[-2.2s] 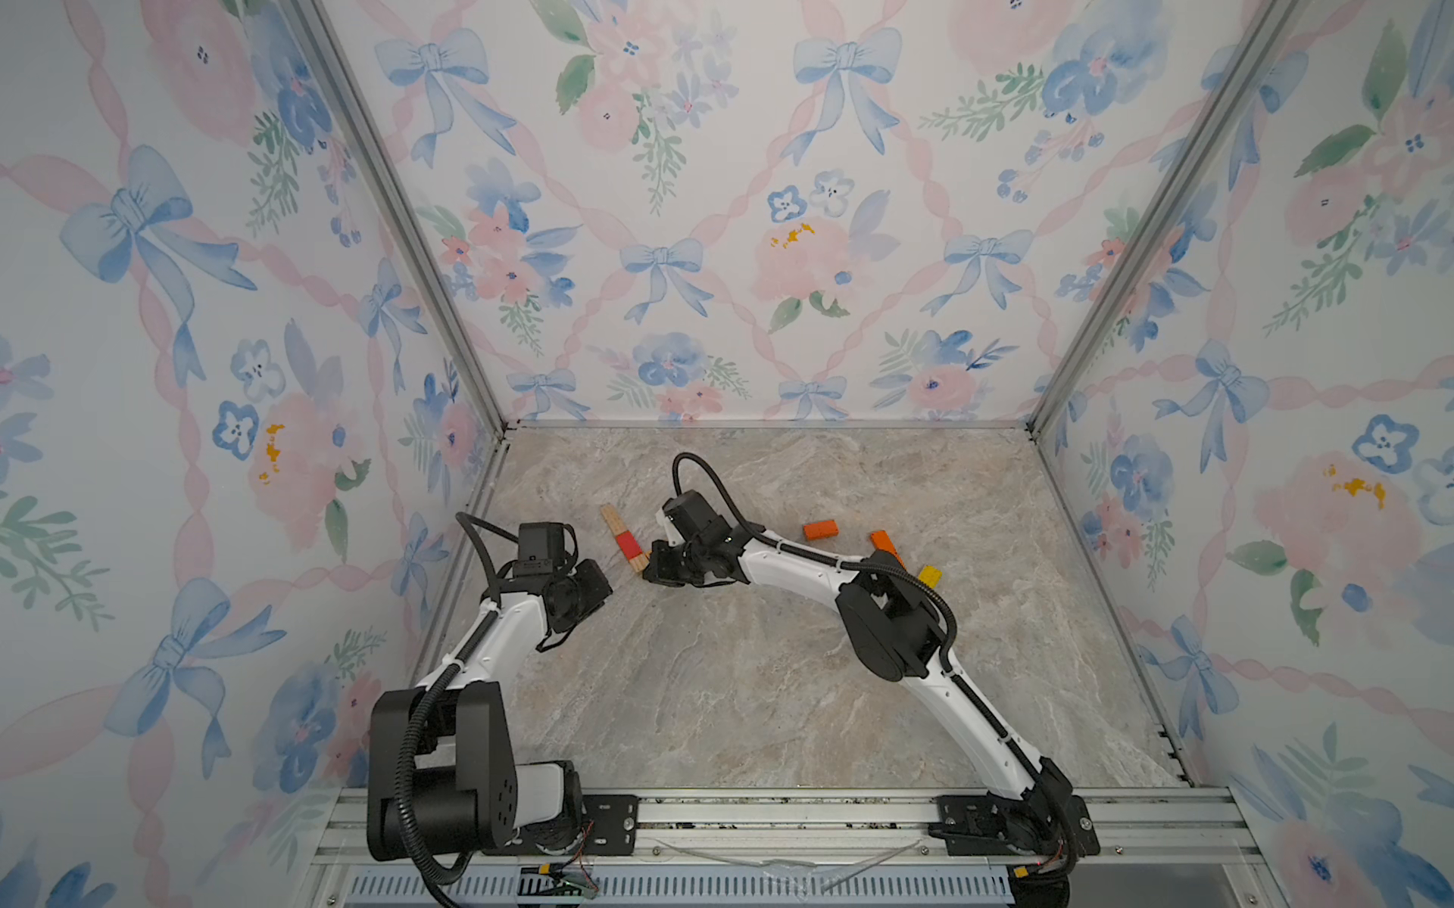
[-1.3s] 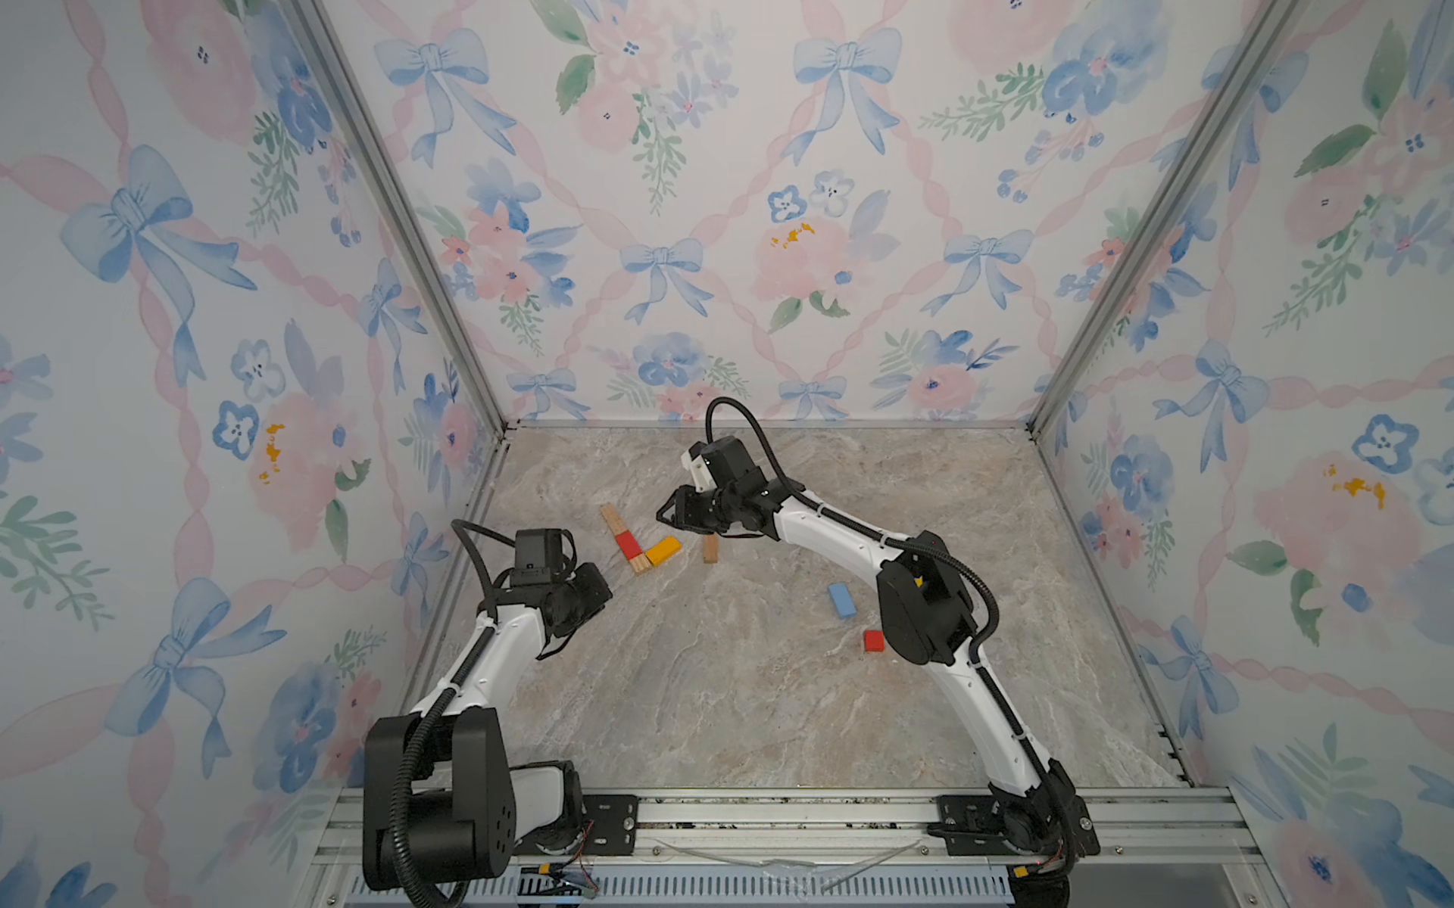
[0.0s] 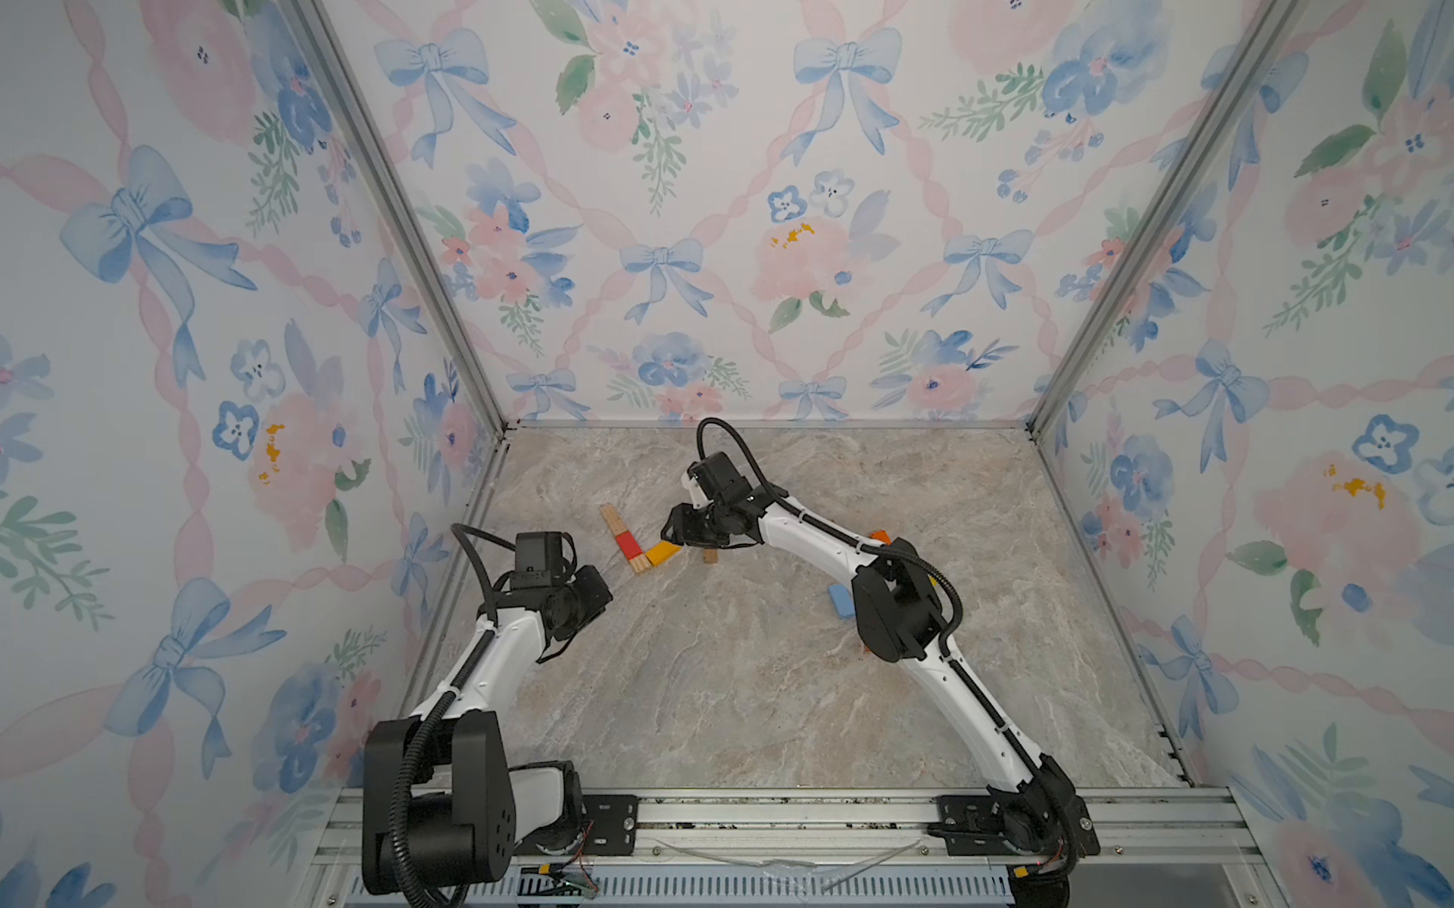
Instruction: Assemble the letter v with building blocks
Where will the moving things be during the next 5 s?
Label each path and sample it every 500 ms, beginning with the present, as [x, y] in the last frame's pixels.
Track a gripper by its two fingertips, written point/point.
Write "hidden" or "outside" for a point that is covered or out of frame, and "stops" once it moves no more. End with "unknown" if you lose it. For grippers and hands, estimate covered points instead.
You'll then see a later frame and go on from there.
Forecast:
robot's left gripper: [604, 599]/[604, 599] [604, 599]/[604, 599] [605, 600]/[605, 600] [605, 600]/[605, 600] [605, 601]/[605, 601] [605, 602]/[605, 602] [606, 602]/[606, 602] [606, 602]/[606, 602] [627, 549]/[633, 545] [690, 530]/[719, 522] [711, 536]/[742, 533]
robot's right gripper: [662, 534]/[684, 536] [666, 536]/[681, 538] [668, 538]/[680, 540] [668, 539]/[677, 540] [668, 539]/[676, 540] [665, 540]/[677, 542] [665, 541]/[674, 543] [657, 538]/[679, 541] [667, 482]/[694, 486] [769, 480]/[796, 488] [808, 507]/[836, 517]

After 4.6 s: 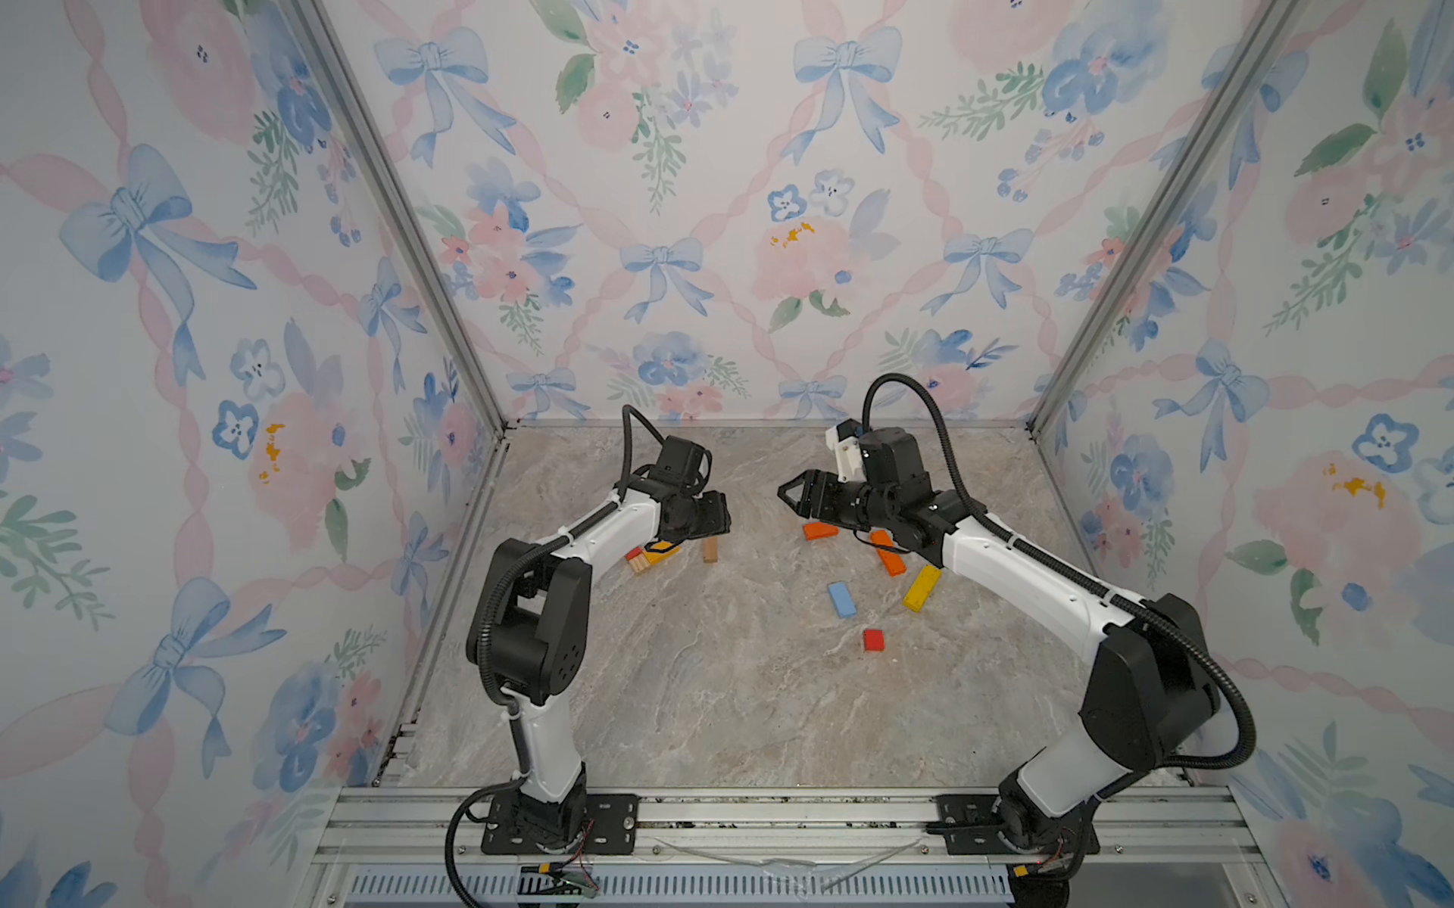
robot's left gripper: [700, 529]/[730, 522] [708, 536]/[738, 533] [702, 544]/[724, 543] [713, 536]/[723, 536] [712, 507]/[720, 511] [692, 523]/[700, 528] [692, 526]/[699, 531] [692, 525]/[702, 532] [688, 518]/[711, 533] [677, 450]/[705, 455] [640, 524]/[669, 521]
robot's right gripper: [780, 491]/[807, 499] [811, 510]/[838, 520] [813, 511]/[840, 522] [814, 518]/[841, 529] [815, 523]/[842, 535] [814, 522]/[841, 534] [810, 528]/[837, 539] [808, 527]/[835, 539] [797, 518]/[824, 529] [741, 488]/[766, 497] [699, 496]/[724, 503]

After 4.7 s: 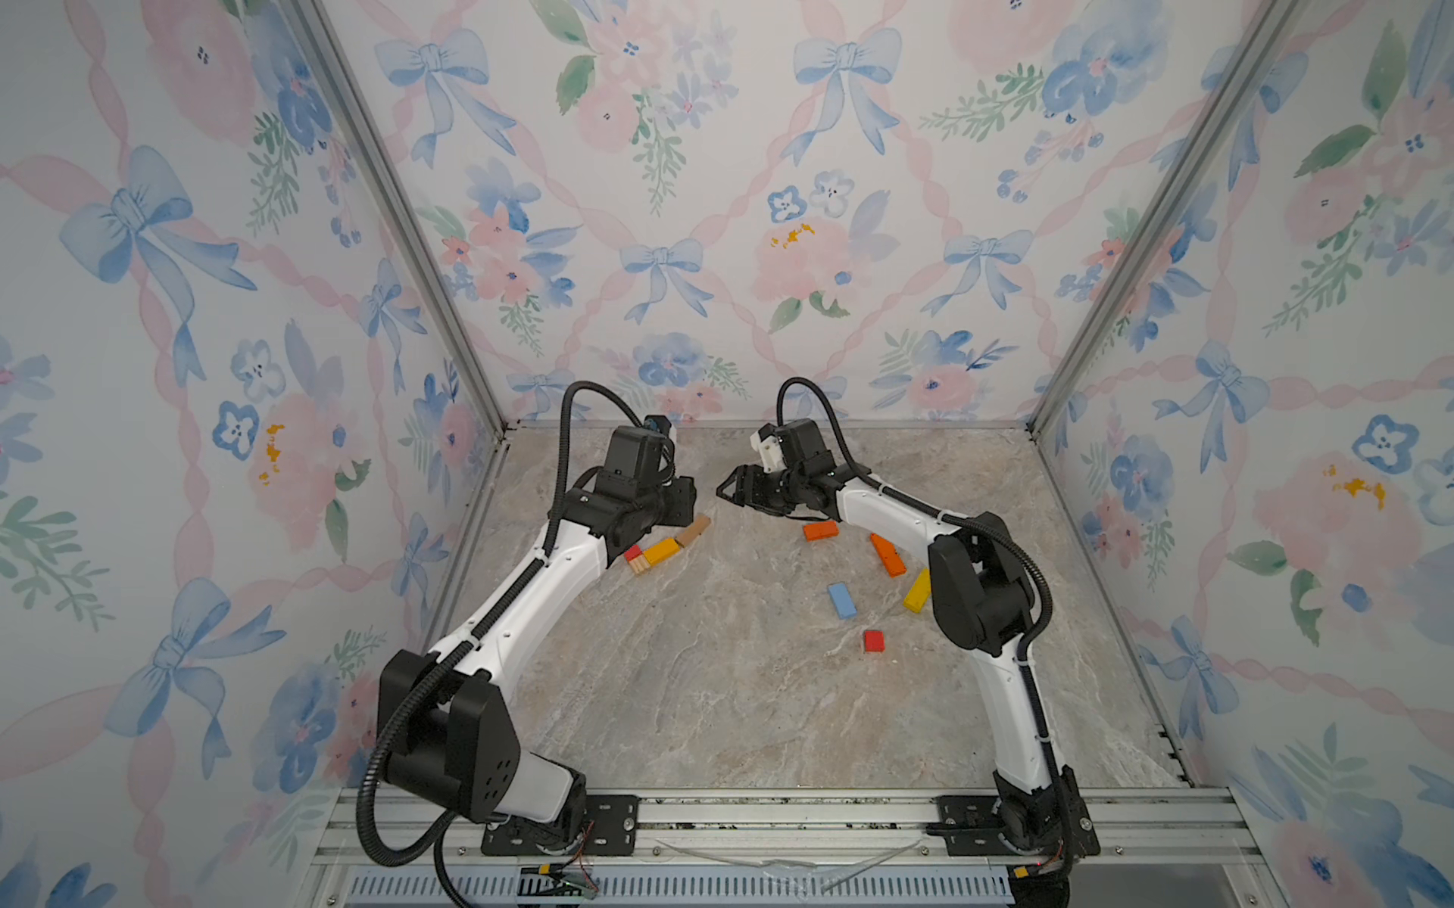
robot's left gripper: [668, 492]/[696, 493] [628, 536]/[656, 531] [620, 545]/[648, 539] [616, 548]/[645, 542] [616, 551]/[645, 545] [616, 553]/[645, 547] [616, 555]/[645, 549] [616, 556]/[644, 549] [617, 558]/[639, 552] [607, 568]/[612, 565] [598, 570]/[601, 567]
robot's right gripper: [716, 492]/[741, 499] [695, 496]/[720, 503] [686, 506]/[710, 512] [684, 508]/[708, 514] [686, 514]/[707, 517] [689, 517]/[707, 520] [691, 518]/[706, 521] [694, 521]/[708, 523] [691, 519]/[715, 523] [719, 538]/[723, 538] [665, 599]/[666, 599]

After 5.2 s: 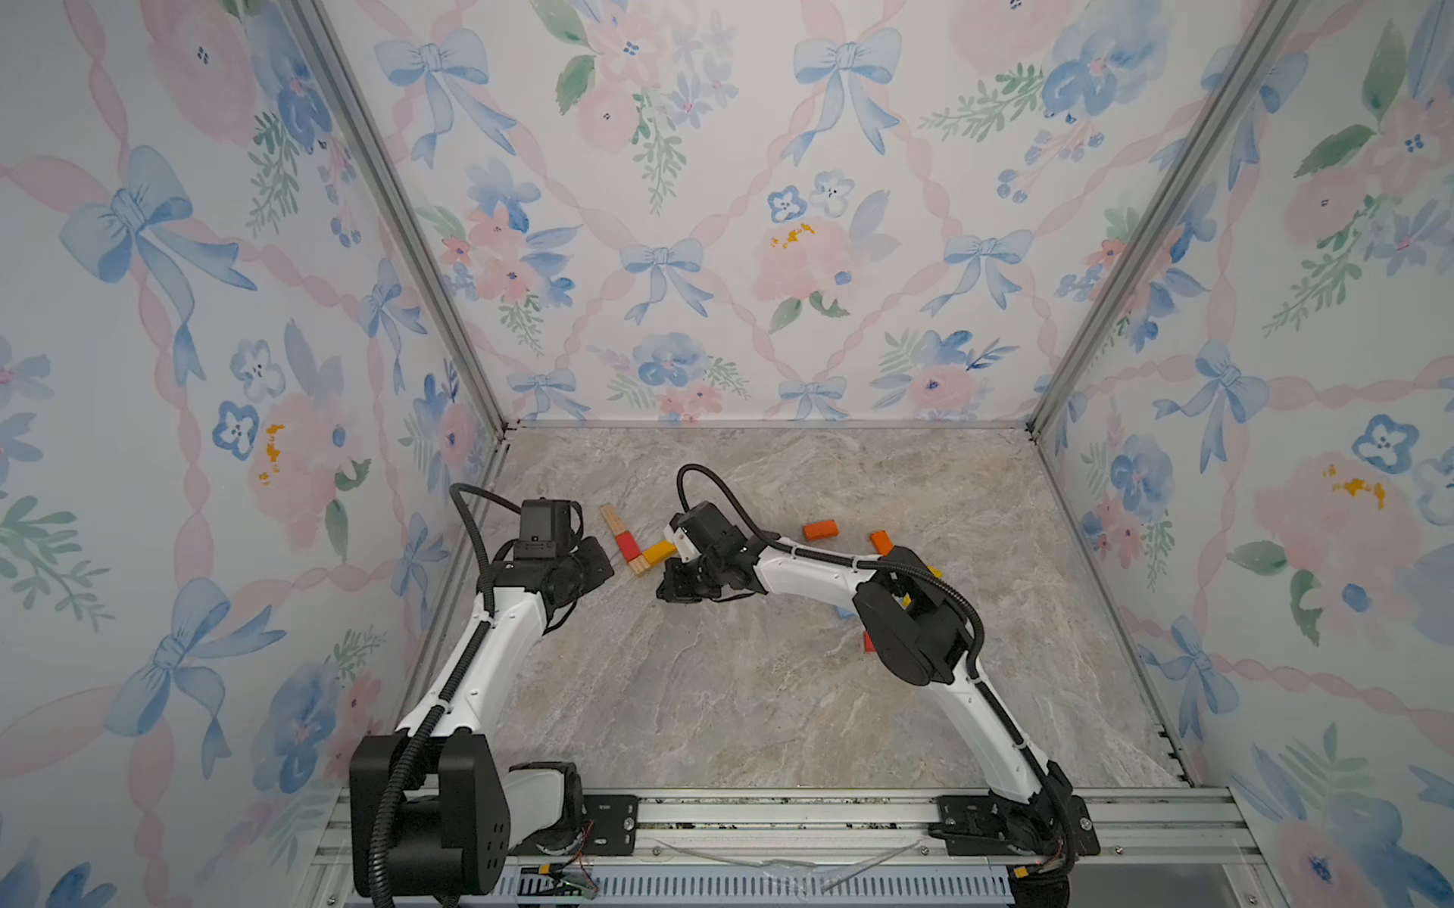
robot's left gripper: [595, 569]/[598, 567] [592, 570]/[595, 568] [591, 574]/[594, 572] [591, 574]/[594, 572] [590, 577]/[593, 575] [590, 577]/[593, 575] [591, 577]/[594, 575] [593, 574]/[595, 572] [608, 567]/[613, 564] stops
robot's right gripper: [657, 595]/[658, 595] [647, 587]/[647, 587] [643, 584]/[644, 584] [642, 580]/[643, 581] [640, 579]/[642, 579] [641, 577]/[642, 577] [640, 576]/[641, 576] [654, 592]/[655, 592] [697, 544]/[698, 544] [706, 518]/[723, 522] [704, 509]/[729, 514]

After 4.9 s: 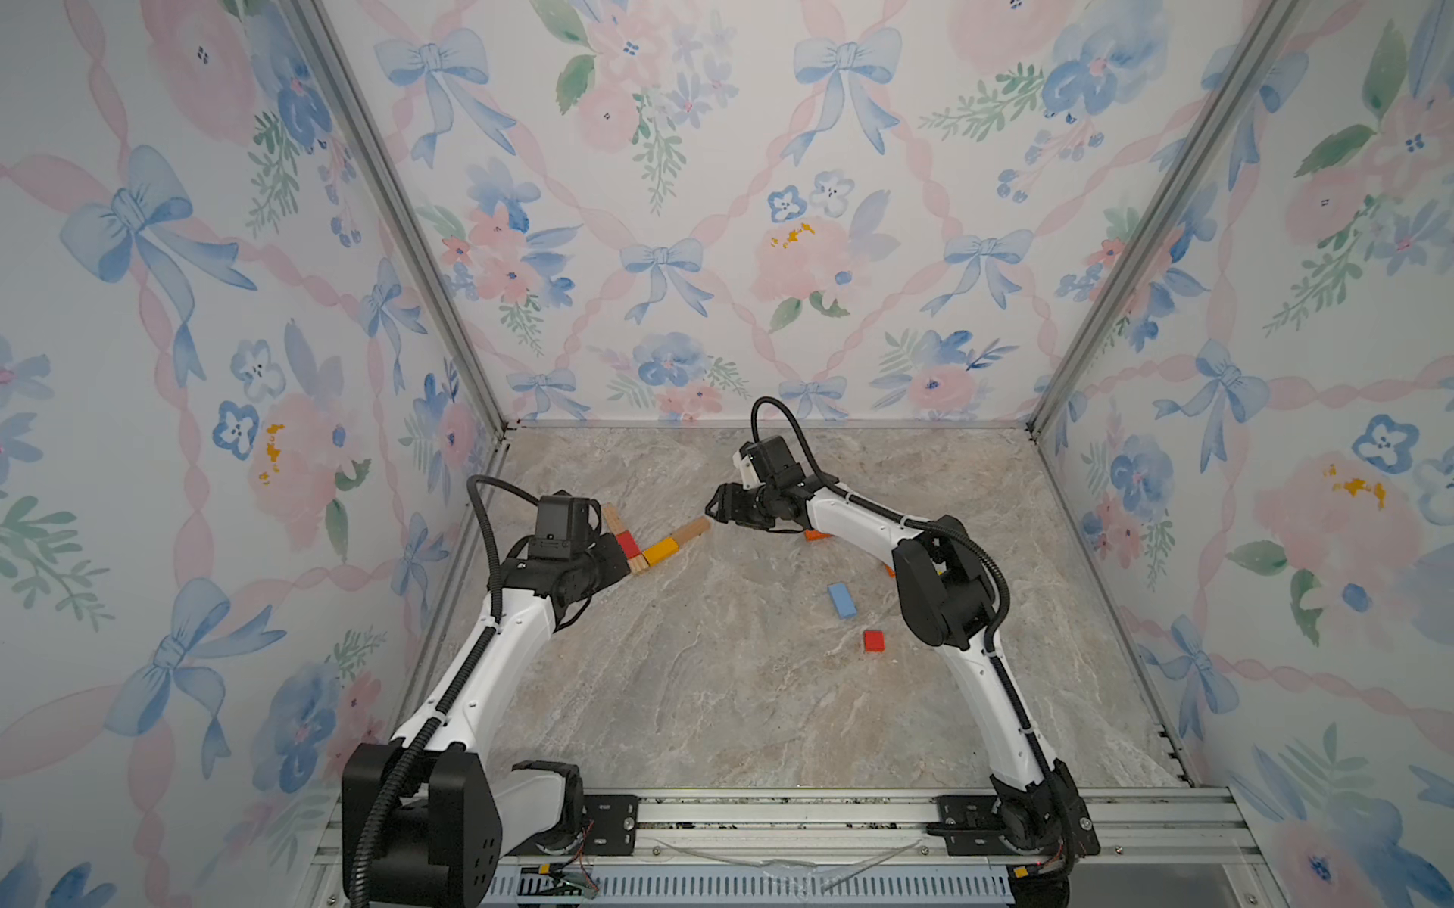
robot's left gripper: [611, 565]/[618, 561] [607, 566]/[614, 562] [606, 569]/[613, 565] [605, 571]/[612, 567] [603, 571]/[611, 567] [603, 573]/[610, 569] [609, 549]/[614, 546] [701, 502]/[732, 497] [798, 510]/[831, 527] [804, 506]/[834, 529] [817, 519]/[839, 539]
robot's right gripper: [705, 510]/[731, 515] [696, 506]/[722, 512] [691, 513]/[712, 518] [692, 515]/[708, 519] [692, 518]/[704, 521] [685, 514]/[707, 520] [696, 496]/[725, 503] [803, 451]/[833, 459] [866, 505]/[899, 517] [880, 518]/[914, 532] [883, 523]/[917, 538]

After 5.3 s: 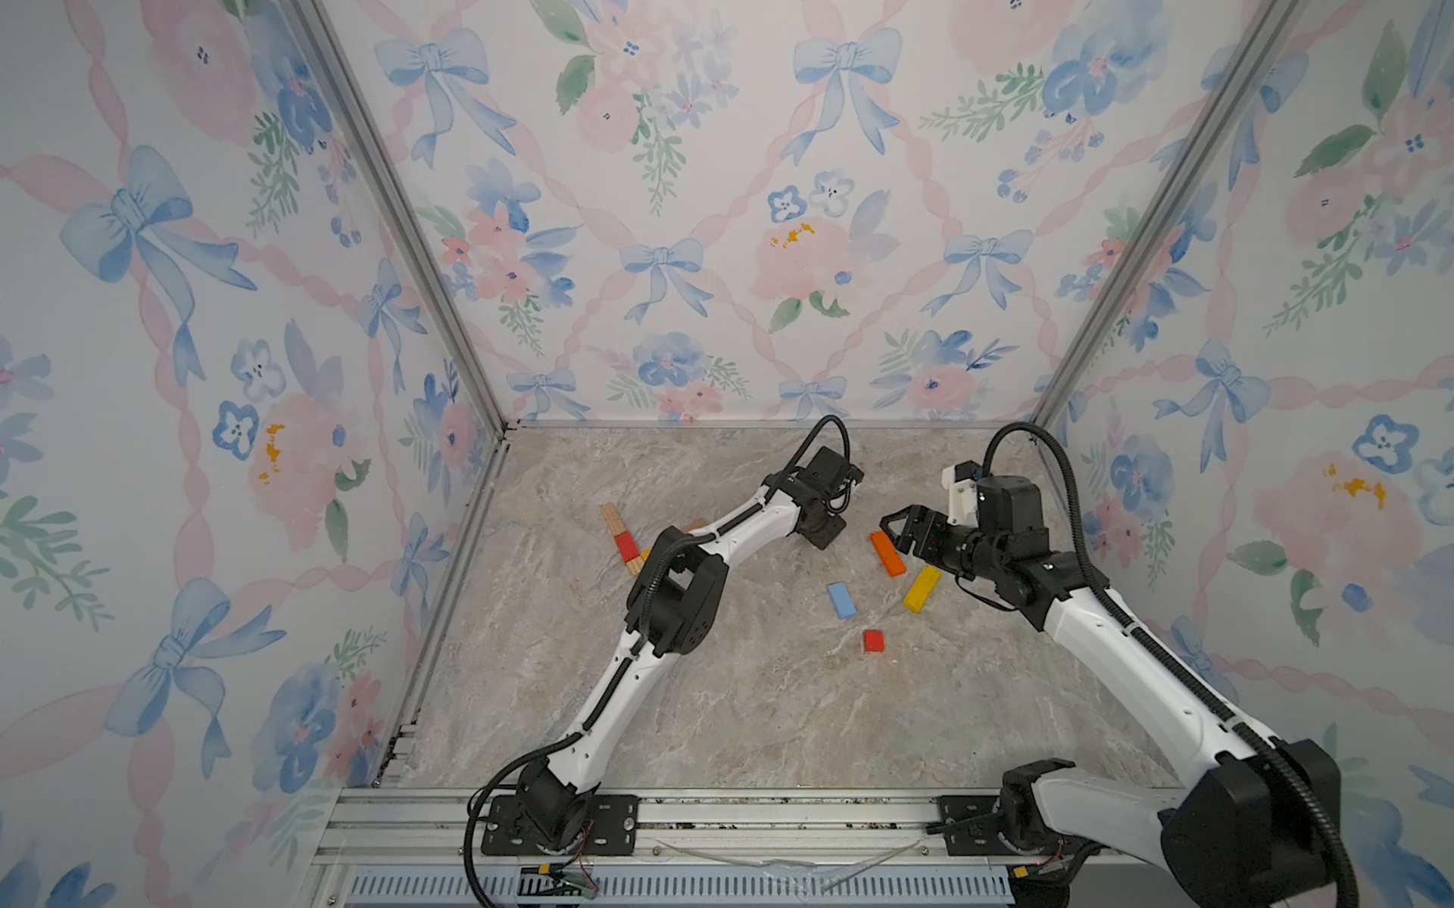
short orange block: hidden [807, 522] [766, 499] [763, 499] hidden hidden [745, 518] stops
robot's left gripper: [819, 523]/[828, 531] [803, 515]/[815, 519] [754, 493]/[766, 489] [747, 505]/[758, 498] [740, 517]/[750, 511] [736, 519]/[754, 509] [730, 513]/[758, 496] [713, 469]/[749, 457] [654, 492]/[703, 486] [638, 503]/[688, 497] [639, 505]/[688, 499]
robot's right gripper: [883, 522]/[917, 537] [880, 521]/[913, 537] [876, 532]/[908, 548] [873, 534]/[904, 551] [871, 534]/[900, 552] [868, 535]/[898, 554] [867, 535]/[897, 552] [864, 522]/[900, 534] [855, 549]/[895, 554] [861, 555]/[902, 557] [873, 556]/[898, 558]

